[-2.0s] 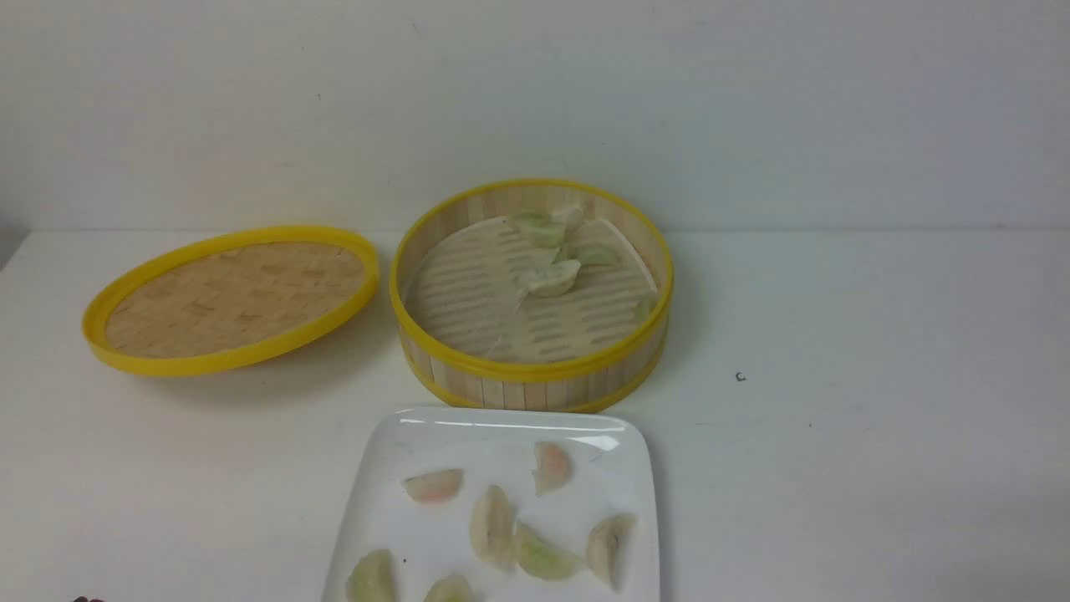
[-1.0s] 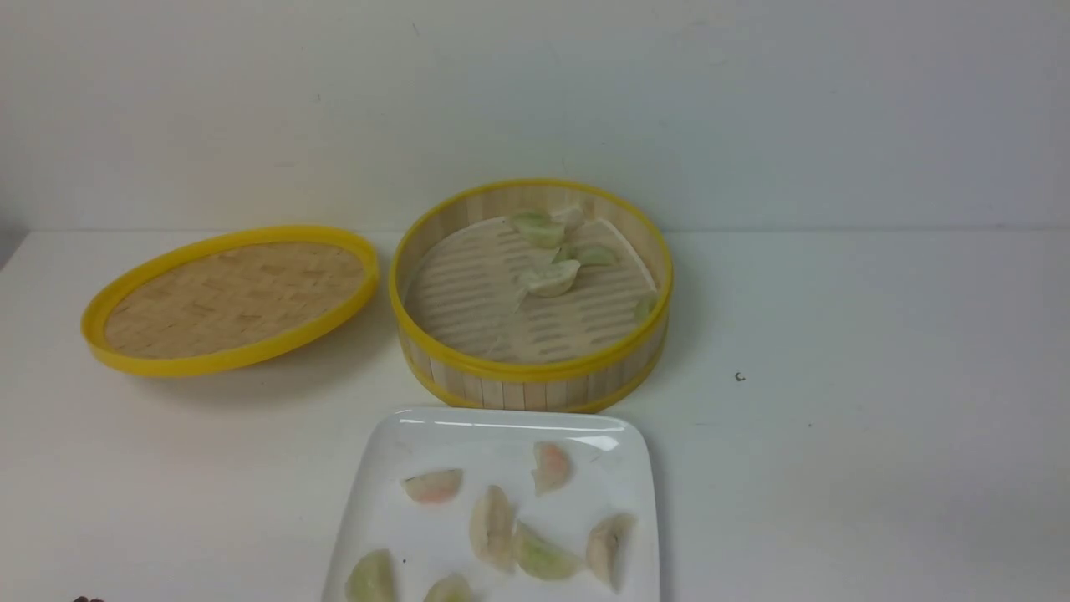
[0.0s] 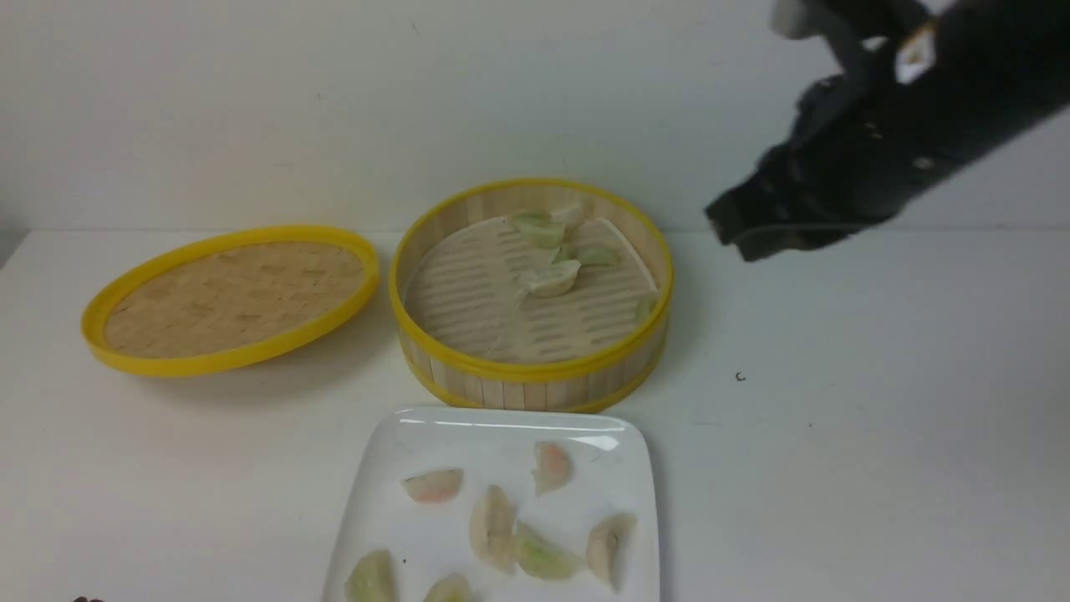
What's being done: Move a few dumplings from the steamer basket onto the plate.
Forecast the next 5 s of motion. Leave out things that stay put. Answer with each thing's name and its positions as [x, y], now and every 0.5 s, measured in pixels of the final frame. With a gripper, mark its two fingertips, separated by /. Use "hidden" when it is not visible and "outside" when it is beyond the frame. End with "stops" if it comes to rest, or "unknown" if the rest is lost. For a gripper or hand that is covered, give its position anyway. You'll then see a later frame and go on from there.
bamboo steamer basket with yellow rim: [532, 293] [538, 293] [544, 294] [548, 294] [548, 294] [548, 294] [550, 295] [558, 298] stops
green dumpling: [644, 309] [648, 309] [653, 309] [657, 310] [657, 312] [657, 313] [657, 315] [654, 329] [615, 268] [553, 475] [559, 510]
white dumpling: [550, 279] [555, 280] [561, 280] [565, 281] [566, 281] [567, 285] [570, 293] [578, 288] [578, 288] hidden hidden
green dumpling: [565, 256] [572, 255] [578, 255] [583, 254] hidden hidden hidden [595, 258] [595, 259] hidden hidden
robot's right gripper: [746, 240]/[746, 240] [592, 225]/[592, 224] [622, 306]/[656, 280] [628, 320]/[668, 288] [604, 302]/[604, 302] [599, 309]/[620, 294] [613, 338]/[658, 304] [634, 336]/[660, 322] [609, 253]/[610, 253] [529, 450]/[531, 449] [500, 335]/[561, 299]

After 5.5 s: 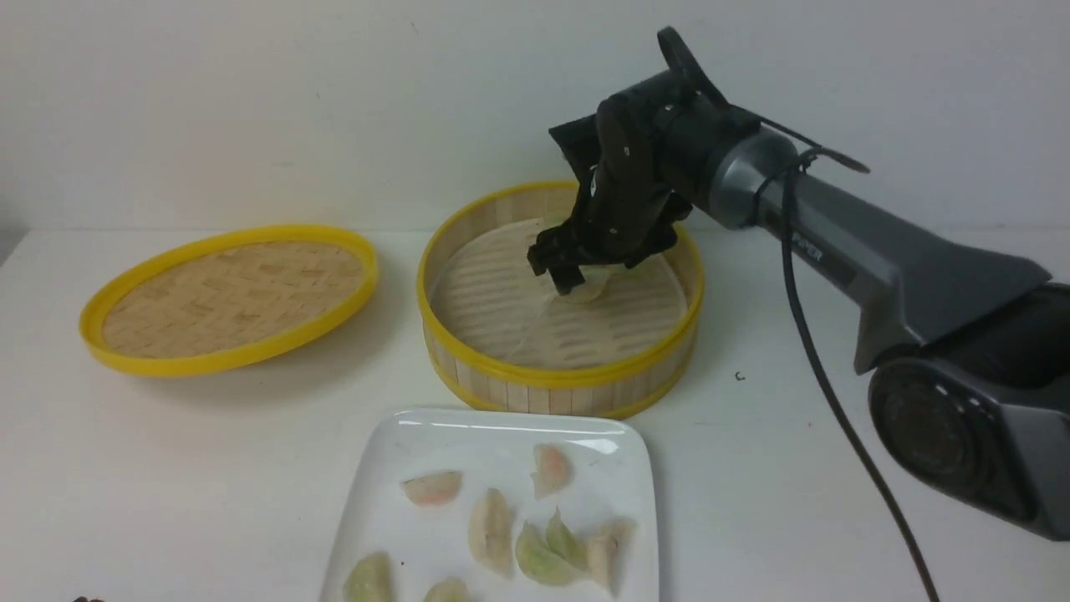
white dumpling: [580, 284] [601, 301] [618, 302] [596, 354] [561, 424] [526, 495] [517, 513] stops
green dumpling: hidden hidden hidden hidden hidden hidden [600, 271] hidden hidden [578, 268] [599, 508]
robot's right gripper: [563, 283]/[621, 260] [585, 289]/[586, 289] [576, 263]/[596, 252] [603, 299]/[623, 288] [542, 346]/[564, 334] [501, 476]/[551, 431] [577, 264]/[629, 240] [567, 278]/[603, 258] [583, 287]/[596, 280] [573, 295]/[590, 288] [567, 502]/[611, 470]

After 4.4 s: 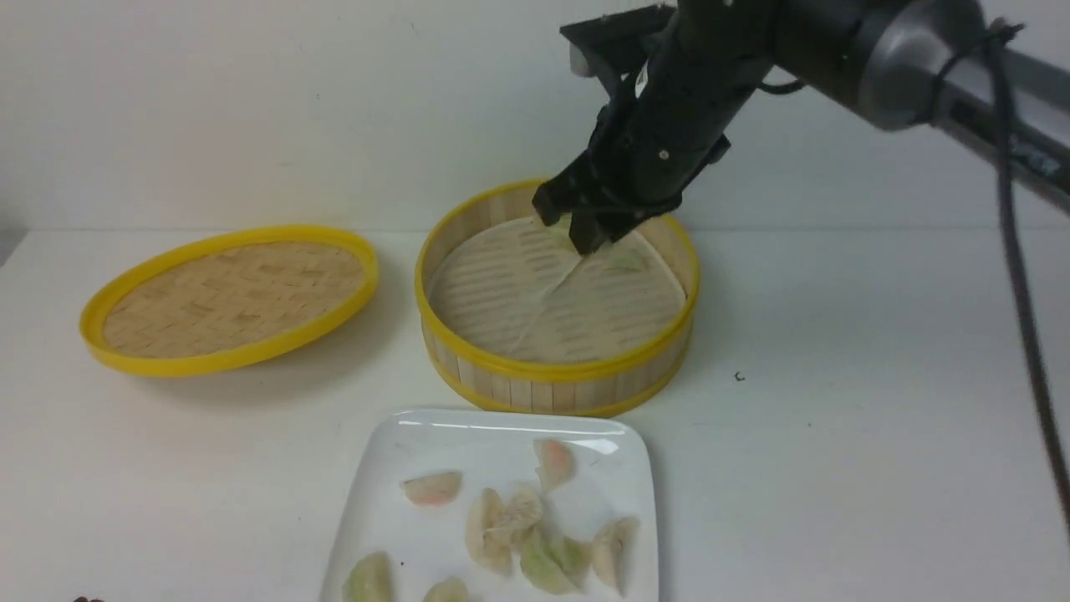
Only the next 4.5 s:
green dumpling: [575, 231] [599, 510] [604, 495] stops
robot's right gripper: [581, 251]/[598, 245] [568, 500]/[605, 473] [670, 258]/[681, 252] outside outside outside outside stops

